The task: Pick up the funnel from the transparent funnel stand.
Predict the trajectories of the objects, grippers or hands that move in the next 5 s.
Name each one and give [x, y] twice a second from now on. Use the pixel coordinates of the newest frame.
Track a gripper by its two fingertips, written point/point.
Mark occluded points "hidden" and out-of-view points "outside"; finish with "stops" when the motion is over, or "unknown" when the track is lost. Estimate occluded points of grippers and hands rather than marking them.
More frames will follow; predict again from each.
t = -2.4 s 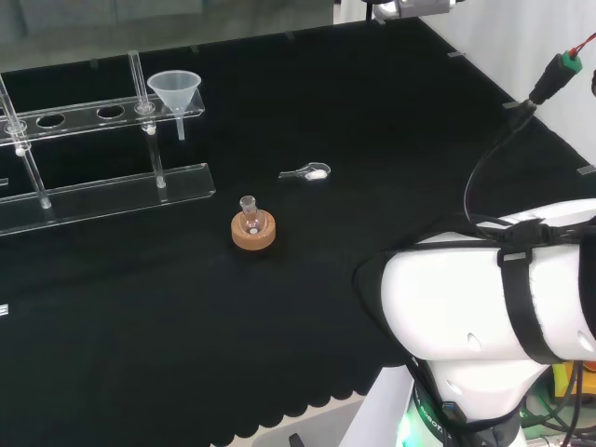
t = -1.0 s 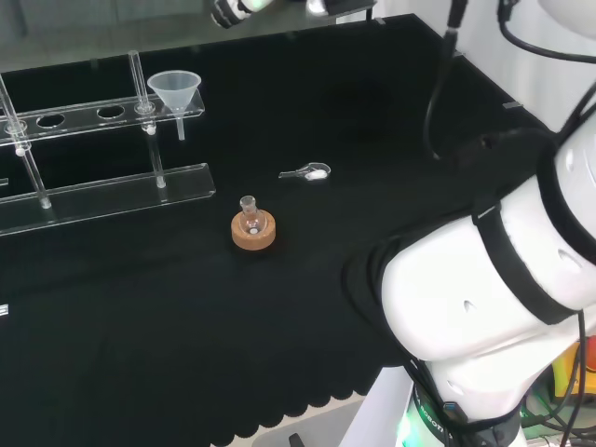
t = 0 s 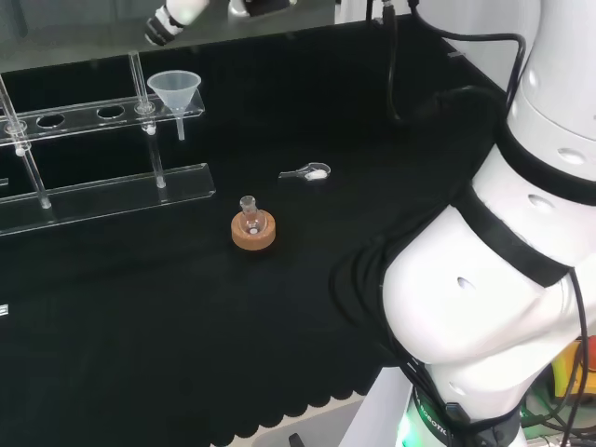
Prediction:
robot gripper: [153, 37]/[162, 19] [138, 61]/[148, 40] [138, 68]/[149, 46] [142, 67]/[152, 44] [136, 66]/[145, 42] [137, 83]/[145, 56] [137, 98]/[146, 68] [136, 100]/[146, 69] [137, 99]/[148, 69] [144, 104]/[153, 73] [145, 108]/[155, 76]

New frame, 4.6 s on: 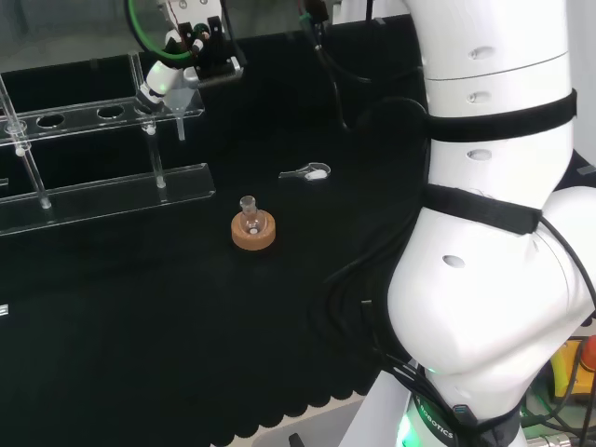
translucent plastic funnel: [175, 96] [175, 96] [175, 96] [175, 96] [175, 96] [175, 96] [175, 96] [175, 97] [175, 98] [173, 93] [171, 83]
robot gripper: [144, 104]/[154, 74] [145, 108]/[155, 76] [152, 104]/[160, 75] [155, 107]/[161, 78] [158, 108]/[163, 81] [161, 108]/[165, 83] [163, 106]/[168, 85] [159, 108]/[165, 88] [160, 109]/[166, 89] [159, 105]/[165, 86] [156, 98]/[163, 78]

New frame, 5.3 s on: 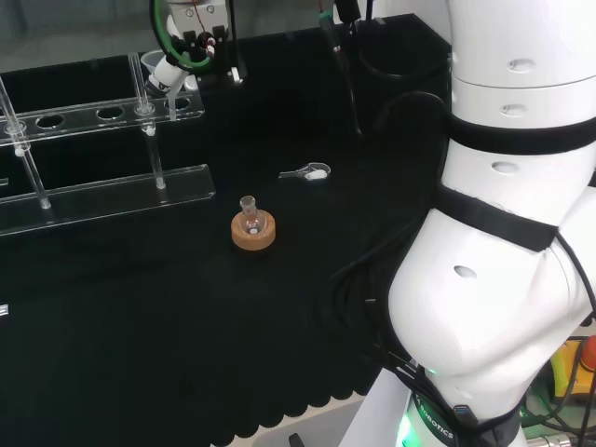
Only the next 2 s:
translucent plastic funnel: [169, 75] [168, 56] [170, 38] [171, 28] [173, 27]
robot gripper: [154, 89]/[161, 70] [154, 71]/[161, 51] [156, 53]/[163, 34] [158, 44]/[165, 25] [160, 43]/[167, 24]

